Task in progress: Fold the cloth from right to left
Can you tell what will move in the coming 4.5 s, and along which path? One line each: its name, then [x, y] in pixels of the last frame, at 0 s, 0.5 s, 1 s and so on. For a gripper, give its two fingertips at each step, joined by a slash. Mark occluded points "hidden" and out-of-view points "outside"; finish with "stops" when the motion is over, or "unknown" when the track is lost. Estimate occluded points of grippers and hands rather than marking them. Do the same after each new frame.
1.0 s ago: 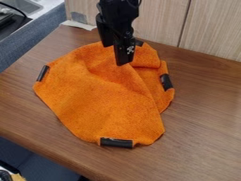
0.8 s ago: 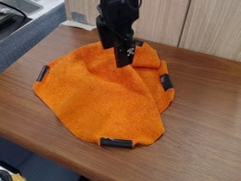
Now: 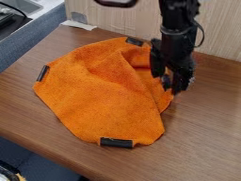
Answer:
orange cloth with black tape: [107, 92] [107, 92] [107, 92] [107, 93] [104, 95] [96, 96] [92, 97] [89, 98] stops
black robot gripper: [157, 76]/[178, 93] [161, 84]/[179, 95] [163, 88]/[171, 92] [168, 85]/[174, 90] [160, 70]/[165, 74] [127, 51]/[132, 54] [95, 75]/[99, 77] [85, 88]/[91, 92] [81, 74]/[95, 90] [87, 55]/[103, 73]

